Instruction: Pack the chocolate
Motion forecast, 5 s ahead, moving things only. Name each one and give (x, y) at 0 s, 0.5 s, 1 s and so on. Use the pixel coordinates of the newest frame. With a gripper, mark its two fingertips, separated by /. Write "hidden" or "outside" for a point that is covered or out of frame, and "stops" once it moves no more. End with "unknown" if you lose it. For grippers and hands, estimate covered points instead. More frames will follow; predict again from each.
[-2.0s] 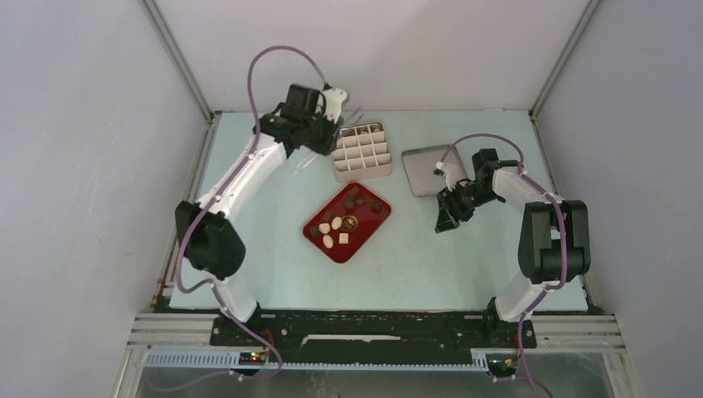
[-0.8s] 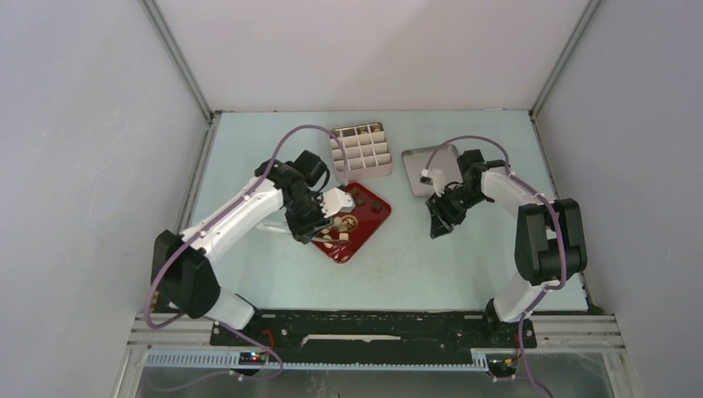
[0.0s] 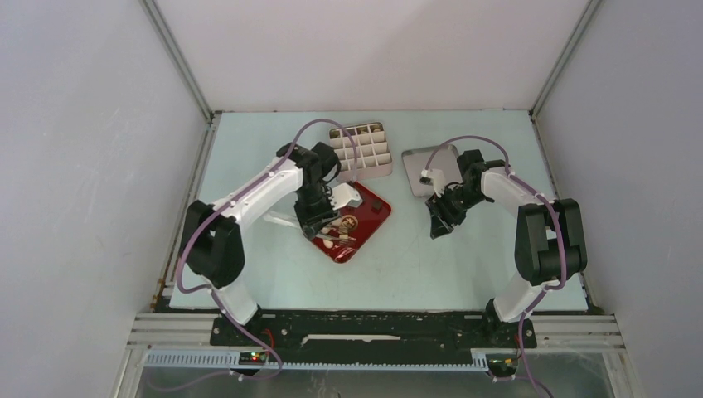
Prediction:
metal tongs with white handle: (310, 228) (311, 220) (313, 212) (316, 191) (320, 153) (315, 151) (316, 153) (316, 154) (312, 165) (301, 196) (302, 206)
square white chocolate: (344, 237) (347, 230) (351, 222) (352, 191) (348, 136) (339, 135) (337, 140) (336, 142) hidden hidden hidden
robot's left gripper: (308, 228)/(311, 238) (304, 226)/(308, 234) (305, 229)/(308, 235) (317, 194)/(321, 200) (319, 152)/(327, 156) (314, 152)/(321, 155) (315, 157)/(322, 159) (313, 157)/(322, 160) (314, 154)/(321, 156) (302, 196)/(309, 200) (299, 217)/(306, 222)

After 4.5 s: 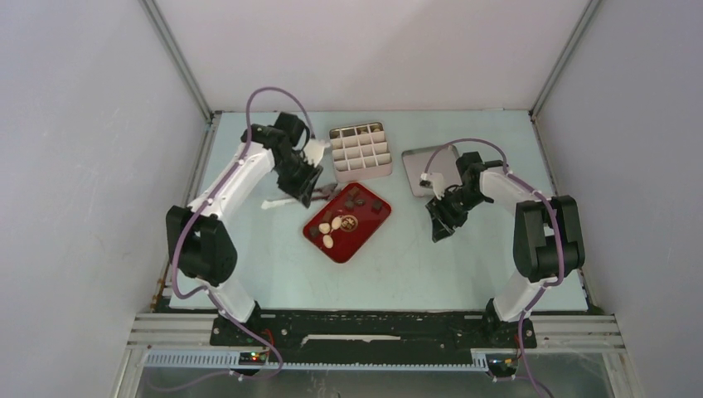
metal tongs with white handle: (300, 198) (302, 206) (304, 215) (305, 221) (314, 202) (328, 162) (332, 151) stops
oval white chocolate: (336, 222) (336, 222) (336, 222) (337, 221) (347, 198) (354, 150) (356, 137) (355, 135) (355, 134) (354, 139) (352, 141)
robot's left gripper: (301, 201)/(308, 205) (300, 218)/(307, 222) (304, 222)/(312, 228) (303, 223)/(310, 228) (313, 211)/(319, 215) (327, 161)/(334, 165) (332, 147)/(339, 151) (331, 148)/(338, 152) (331, 150)/(338, 154) (330, 155)/(337, 159) (328, 154)/(337, 159)

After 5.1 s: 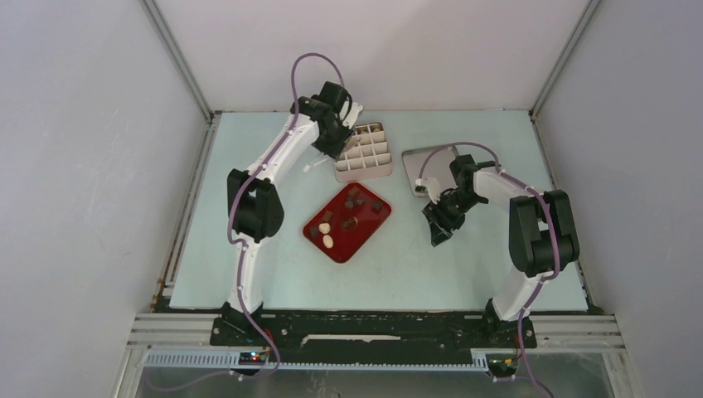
metal tongs with white handle: (333, 154) (320, 177) (308, 200) (297, 220) (291, 232) (290, 238) (291, 240) (294, 230) (298, 228) stops
oval white chocolate: (327, 241) (327, 241) (327, 241) (328, 241) (328, 242) (328, 242) (330, 239) (330, 225) (331, 223) stops
robot's left gripper: (328, 154)/(337, 159) (328, 149)/(334, 153) (310, 200)/(315, 203) (298, 230)/(305, 235) (292, 233)/(299, 240) (288, 240)/(296, 247) (288, 244)/(294, 250) (293, 233)/(300, 239) (297, 230)/(305, 236) stops
robot's right gripper: (433, 244)/(440, 235) (432, 246)/(441, 235) (431, 232)/(444, 218) (447, 185)/(472, 171) (399, 223)/(412, 198) (400, 223)/(413, 198) (401, 225)/(413, 199) stops

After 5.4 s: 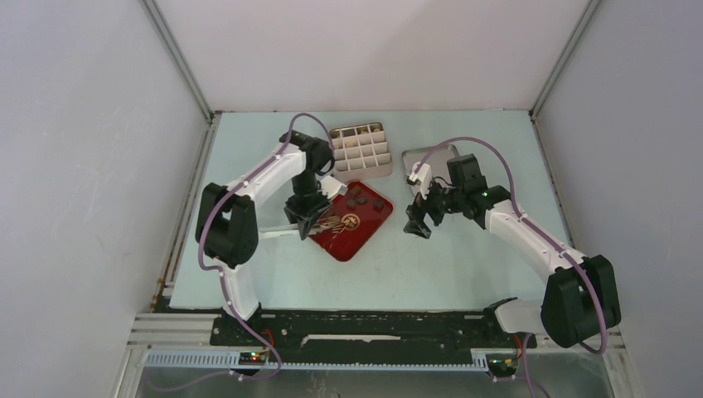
metal tongs with white handle: (301, 229) (309, 212) (331, 163) (338, 154) (336, 156) (331, 151) (314, 183) (297, 220) (292, 228) (293, 228) (293, 221)
oval white chocolate: (335, 223) (345, 204) (361, 145) (364, 132) (364, 136) stops
robot's left gripper: (297, 233)/(303, 238) (307, 216)/(313, 220) (327, 165)/(333, 170) (334, 157)/(340, 160) (334, 159)/(342, 164) (334, 155)/(342, 160) (314, 176)/(320, 180) (296, 229)/(303, 234) (293, 231)/(300, 236) (292, 230)/(300, 235) (291, 225)/(300, 230)

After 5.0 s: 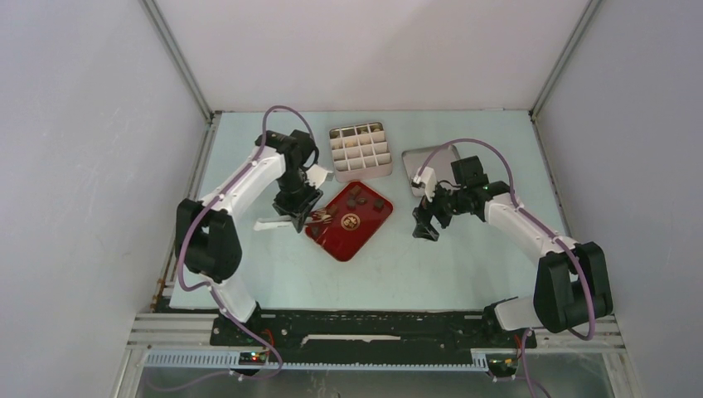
metal tongs with white handle: (293, 221) (297, 218) (298, 219) (312, 189) (338, 155) (350, 152) (353, 154) (352, 147) (324, 167) (302, 210) (306, 213)
round white chocolate: (325, 217) (326, 215) (327, 217) (344, 177) (366, 137) (375, 131) (376, 135) hidden hidden hidden hidden
robot's left gripper: (290, 224)/(299, 230) (292, 221)/(301, 227) (295, 222)/(302, 227) (309, 197)/(316, 201) (340, 152)/(347, 155) (350, 151)/(357, 154) (354, 154)/(361, 157) (356, 145)/(363, 147) (323, 167)/(330, 172) (300, 215)/(309, 221) (303, 217)/(315, 222)

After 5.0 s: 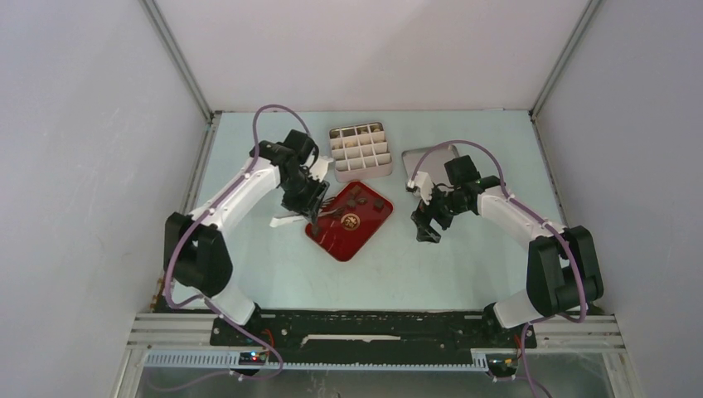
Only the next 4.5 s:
metal tongs with white handle: (306, 213) (306, 221) (301, 210) (275, 198) (271, 196) (272, 197) (288, 177) (305, 156) (312, 154) (315, 156)
brown chocolate: (336, 211) (332, 201) (329, 192) (297, 195) (295, 194) (297, 194) (314, 170) (332, 145) (339, 144) (341, 148)
robot's left gripper: (303, 218)/(315, 222) (311, 225)/(313, 226) (301, 212)/(308, 215) (270, 200)/(282, 202) (265, 198)/(277, 201) (268, 201)/(277, 203) (276, 193)/(284, 195) (304, 157)/(311, 157) (314, 160)/(322, 160) (313, 160)/(322, 161)

